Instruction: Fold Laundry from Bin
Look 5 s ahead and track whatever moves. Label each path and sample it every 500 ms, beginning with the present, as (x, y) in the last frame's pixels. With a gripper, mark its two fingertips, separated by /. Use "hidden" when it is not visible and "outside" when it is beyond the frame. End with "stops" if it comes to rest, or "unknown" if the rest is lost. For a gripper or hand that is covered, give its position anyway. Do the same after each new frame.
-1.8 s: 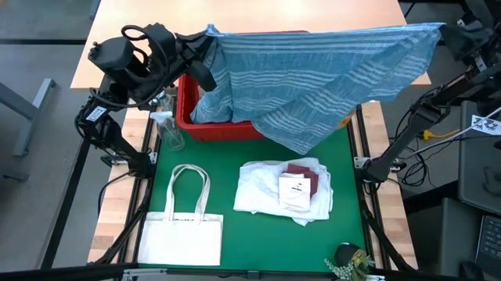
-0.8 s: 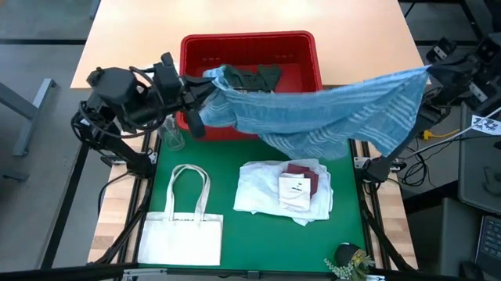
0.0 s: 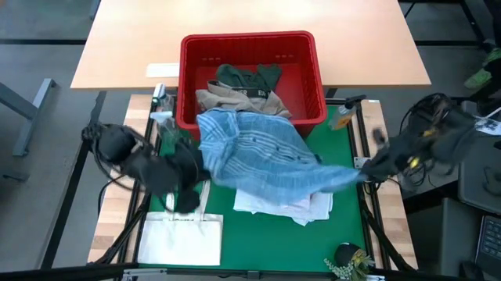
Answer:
blue striped shirt: (265, 156) (261, 172) (258, 187) (258, 197) stops
robot's left gripper: (216, 177)/(216, 177) (210, 235)/(210, 235) (200, 260)/(200, 260) outside outside (216, 269)/(221, 277) (231, 217)/(238, 222) (227, 193)/(232, 197) (230, 188)/(235, 193) (226, 184)/(230, 189) (223, 186)/(225, 190)
robot's right gripper: (358, 175)/(358, 175) (340, 228)/(340, 228) (338, 252)/(338, 252) (348, 264)/(348, 264) stops

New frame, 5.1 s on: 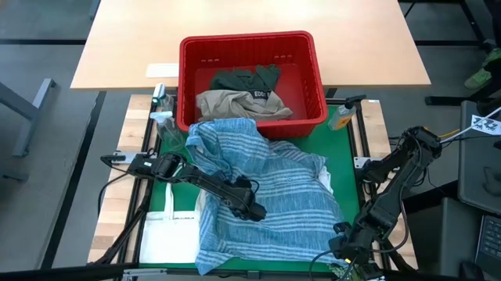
robot's left gripper: (223, 187)/(225, 189) (222, 193)/(222, 193) (193, 210)/(193, 210) (161, 223)/(161, 223) (157, 223)/(160, 224) (172, 230)/(178, 234) (192, 272)/(197, 278) (193, 269)/(202, 278) (199, 263)/(209, 270) (197, 272)/(197, 273) outside
robot's right gripper: (351, 266)/(351, 266) (351, 265)/(351, 265) (351, 264)/(351, 264) (351, 264)/(351, 264) (351, 264)/(351, 264) (352, 264)/(352, 264) (352, 264)/(352, 264) (351, 264)/(351, 264) (351, 264)/(351, 264) (351, 264)/(351, 264) (358, 274)/(358, 274)

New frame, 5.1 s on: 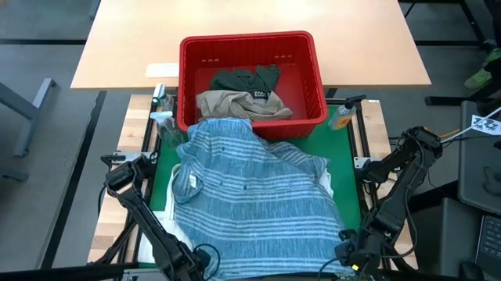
blue striped shirt: (255, 205) (254, 197) (253, 185) (253, 182) (252, 180) (252, 177) stops
robot's left gripper: outside (185, 265)/(185, 265) (204, 227)/(204, 227) (222, 201)/(222, 201) (196, 198)/(197, 199) (195, 194)/(195, 195) (205, 201)/(205, 201) (191, 190)/(191, 190) (190, 182)/(191, 182) (186, 179)/(191, 182) (183, 181)/(189, 186)
robot's right gripper: (358, 274)/(358, 274) (354, 261)/(354, 261) (344, 213)/(344, 213) (345, 192)/(345, 192) (346, 191)/(346, 191) (345, 179)/(345, 179) (343, 181)/(343, 181) (340, 175)/(340, 175) (343, 167)/(343, 167) (344, 168)/(345, 166) (344, 171)/(348, 166)

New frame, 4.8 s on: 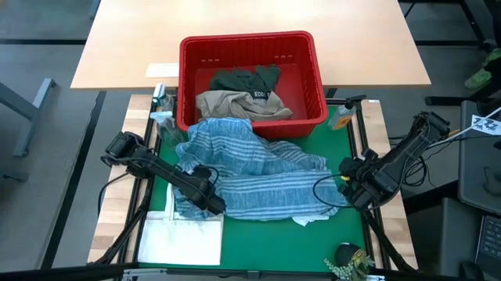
robot's left gripper: (184, 180)/(190, 185) (183, 190)/(190, 194) (201, 213)/(207, 217) (201, 217)/(207, 222) (203, 210)/(208, 214) (195, 213)/(195, 213) stops
robot's right gripper: (343, 170)/(346, 165) (346, 174)/(350, 168) (342, 184)/(345, 178) (341, 185)/(344, 179) (341, 185)/(344, 179) (335, 198)/(337, 191) (331, 217)/(331, 209) (340, 221)/(341, 214) (332, 220)/(335, 214) (327, 217)/(330, 211) (325, 213)/(327, 209)

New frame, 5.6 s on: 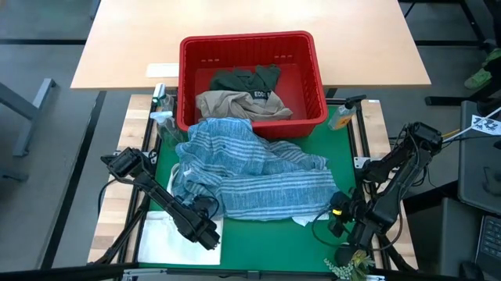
robot's left gripper: (192, 213)/(193, 213) (172, 212)/(172, 212) (169, 217)/(169, 217) (164, 221)/(164, 221) (164, 219)/(169, 222) (166, 225)/(172, 232) (187, 225)/(193, 232) (200, 222)/(206, 228) stops
robot's right gripper: (329, 209)/(329, 209) (343, 203)/(343, 203) (361, 205)/(361, 205) (365, 218)/(365, 218) (363, 220)/(364, 218) (359, 220)/(362, 212) (323, 198)/(324, 190) (304, 179)/(304, 171) (300, 180)/(300, 172) (300, 176)/(300, 175) (318, 169)/(318, 168)

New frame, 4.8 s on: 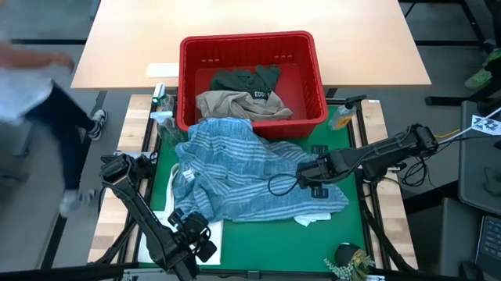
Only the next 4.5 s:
robot's left gripper: (201, 222)/(207, 229) (207, 207)/(214, 212) (200, 187)/(207, 191) (199, 184)/(206, 187) (206, 186)/(206, 187) (206, 173)/(206, 173) (209, 160)/(209, 160) (202, 154)/(203, 156) (204, 157)/(208, 161) (214, 179)/(219, 183)
robot's right gripper: (311, 171)/(311, 171) (316, 170)/(316, 170) (316, 171)/(316, 171) (316, 172)/(317, 171) (317, 172)/(317, 171) (317, 168)/(317, 168) (320, 166)/(320, 166) (319, 167)/(319, 167) (318, 169)/(320, 162) (318, 169)/(320, 162)

